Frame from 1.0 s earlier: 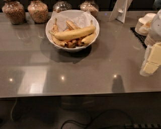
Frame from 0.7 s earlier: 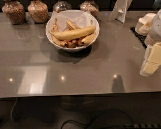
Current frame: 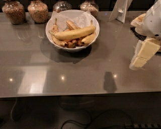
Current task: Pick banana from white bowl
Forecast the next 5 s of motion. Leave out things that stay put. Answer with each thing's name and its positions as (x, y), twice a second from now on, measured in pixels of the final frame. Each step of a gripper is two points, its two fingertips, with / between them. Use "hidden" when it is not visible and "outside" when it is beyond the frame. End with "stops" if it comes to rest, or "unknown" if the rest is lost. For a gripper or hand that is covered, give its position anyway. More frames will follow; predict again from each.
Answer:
robot gripper with cream fingers: (133, 68)/(132, 24) (118, 58)/(118, 15) (103, 48)/(103, 7) (94, 44)/(95, 4) (91, 43)/(91, 3) (84, 40)/(84, 4) (77, 34)/(76, 13) (76, 37)/(76, 16) (76, 40)/(76, 20) (77, 41)/(77, 21) (78, 42)/(78, 22)

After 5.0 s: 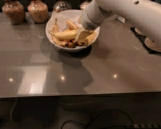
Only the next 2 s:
long yellow banana: (74, 34) (74, 34) (74, 34) (74, 32) (73, 27)
robot gripper with cream fingers: (78, 42)/(78, 22) (78, 42)/(78, 25) (78, 41)/(78, 28) (76, 38)/(76, 26) (75, 34)/(74, 21)

